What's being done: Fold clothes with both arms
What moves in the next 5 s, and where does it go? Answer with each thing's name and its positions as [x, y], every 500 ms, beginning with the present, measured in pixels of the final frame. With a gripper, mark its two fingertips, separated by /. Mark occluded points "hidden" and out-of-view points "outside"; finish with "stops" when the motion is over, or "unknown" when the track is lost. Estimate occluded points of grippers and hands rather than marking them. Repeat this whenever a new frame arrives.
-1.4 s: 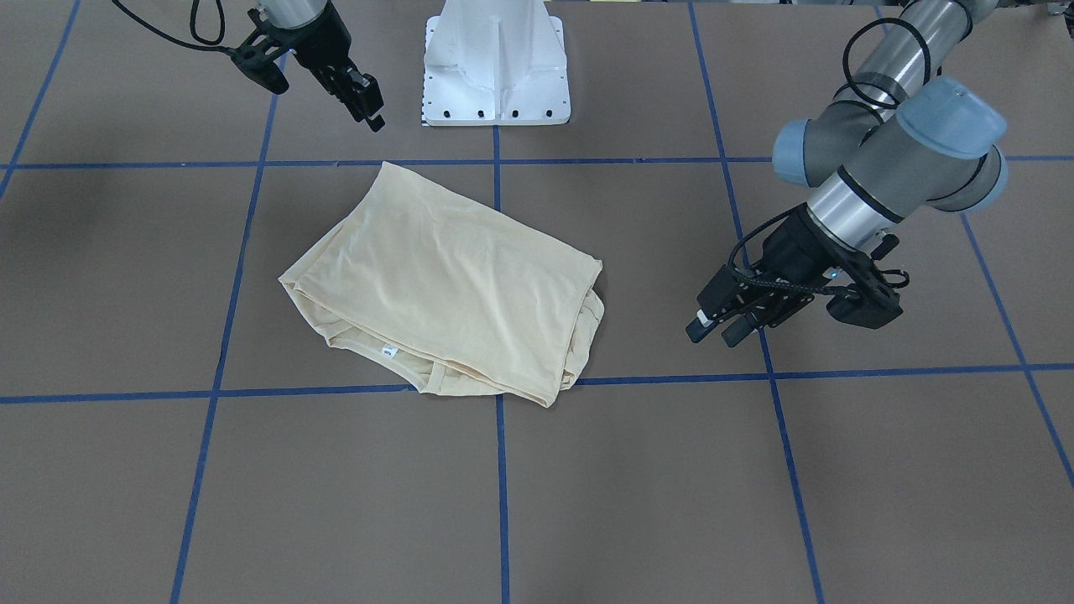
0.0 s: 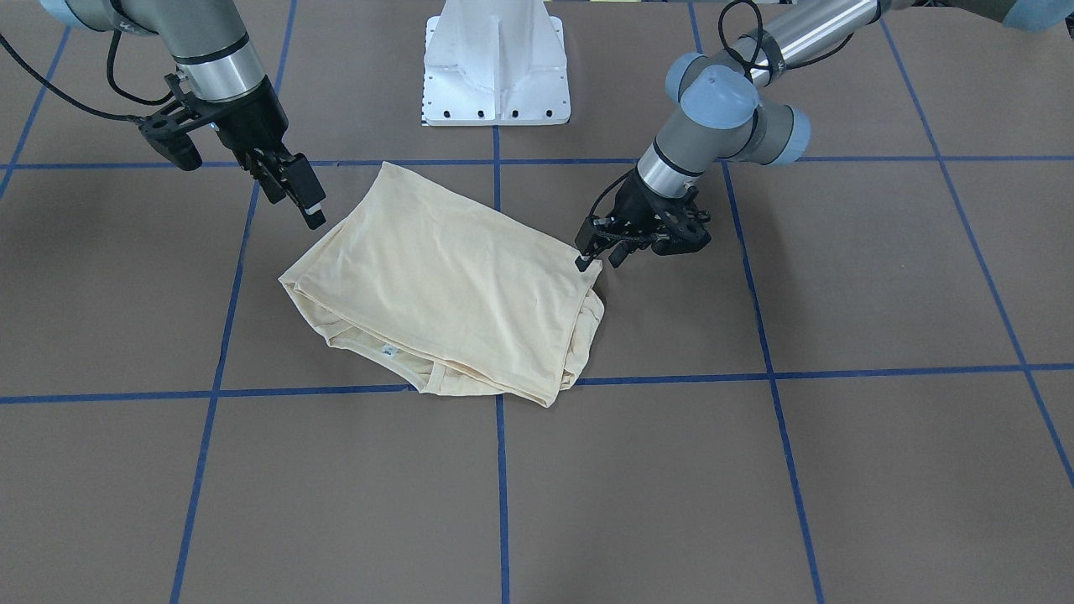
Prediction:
cream T-shirt: [445, 290] [463, 297] [481, 303] [511, 325] [518, 338] [524, 350] stops
robot's left gripper: [611, 265]/[579, 269] [601, 266]/[583, 268] [619, 288]/[618, 288] [652, 392]/[652, 392] [656, 471]/[636, 471] [682, 435]/[651, 432] [688, 421]/[655, 417] stops
robot's right gripper: [318, 227]/[281, 203] [315, 234]/[278, 209] [312, 238]/[275, 213] [310, 240]/[273, 215] [325, 242]/[288, 218] [410, 247]/[373, 224] [441, 258]/[406, 233] [446, 258]/[411, 234] [447, 257]/[415, 235] [447, 252]/[419, 233] [439, 245]/[432, 241]

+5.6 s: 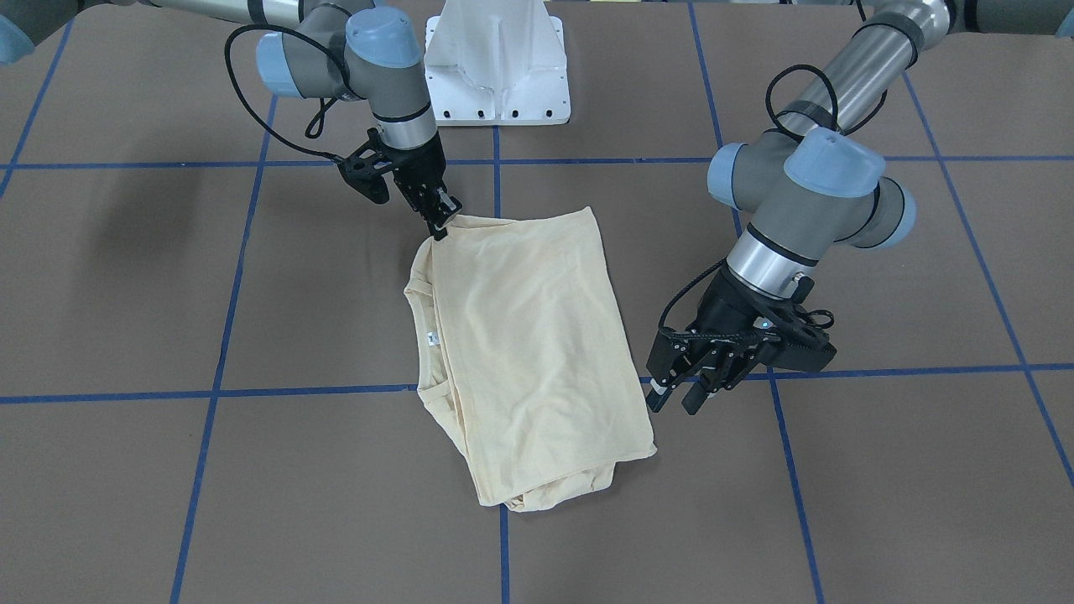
cream T-shirt: [525, 352] [523, 345] [520, 338] [517, 331] [515, 325] [515, 325] [515, 325] [515, 325] [515, 324] [512, 317] [509, 304]
robot's left gripper: [686, 411]/[652, 408] [672, 394]/[640, 392] [632, 295]/[605, 291] [586, 212]/[566, 212] [598, 199]/[579, 201] [596, 195]/[578, 198] [593, 192]/[577, 194] [589, 192]/[578, 193] [581, 190]/[581, 190] [569, 163]/[569, 163] [560, 132]/[560, 132]
robot's right gripper: [440, 238]/[439, 237] [442, 225]/[441, 224] [444, 199]/[443, 198] [440, 193]/[439, 193] [437, 194]/[435, 193] [435, 194]/[434, 193] [436, 193]/[435, 192] [437, 193]/[435, 192] [436, 193]/[435, 192] [435, 190]/[434, 189] [421, 194]/[420, 193]

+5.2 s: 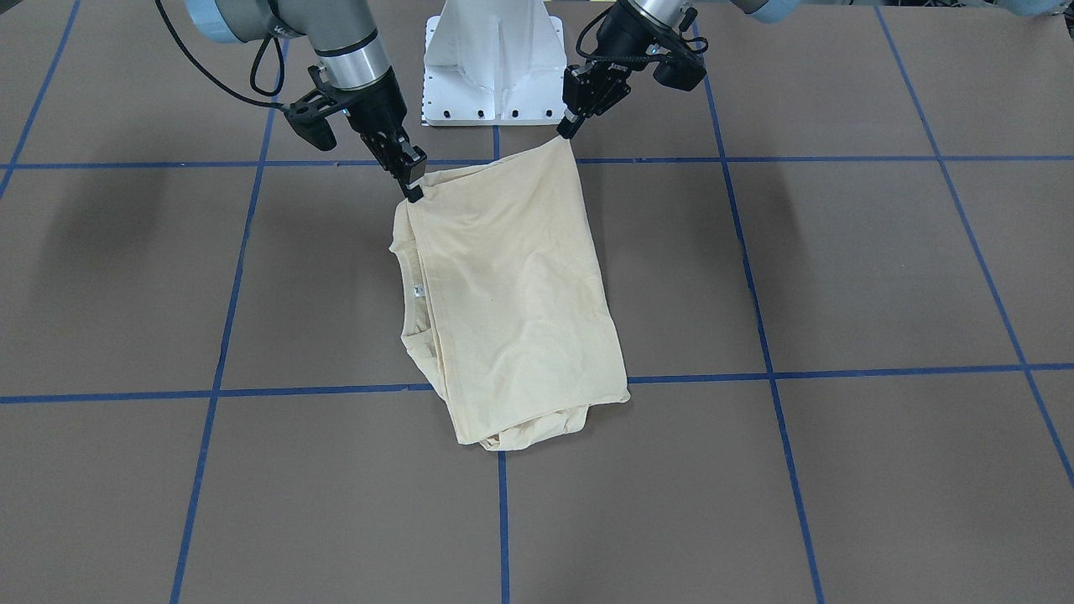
cream T-shirt: [508, 300] [511, 327] [516, 348] [520, 369] [522, 377] stops
robot's left gripper: [563, 138]/[562, 138] [578, 202]/[578, 202] [617, 316]/[617, 316] [691, 427]/[681, 429] [738, 440]/[701, 449] [825, 421]/[778, 414] [1010, 373]/[955, 356] outside outside outside outside
robot's right gripper: [416, 201]/[415, 200] [417, 253]/[416, 252] [432, 353]/[431, 352] [429, 483]/[413, 469] [377, 534]/[321, 490] [199, 513]/[135, 487] outside outside outside outside outside

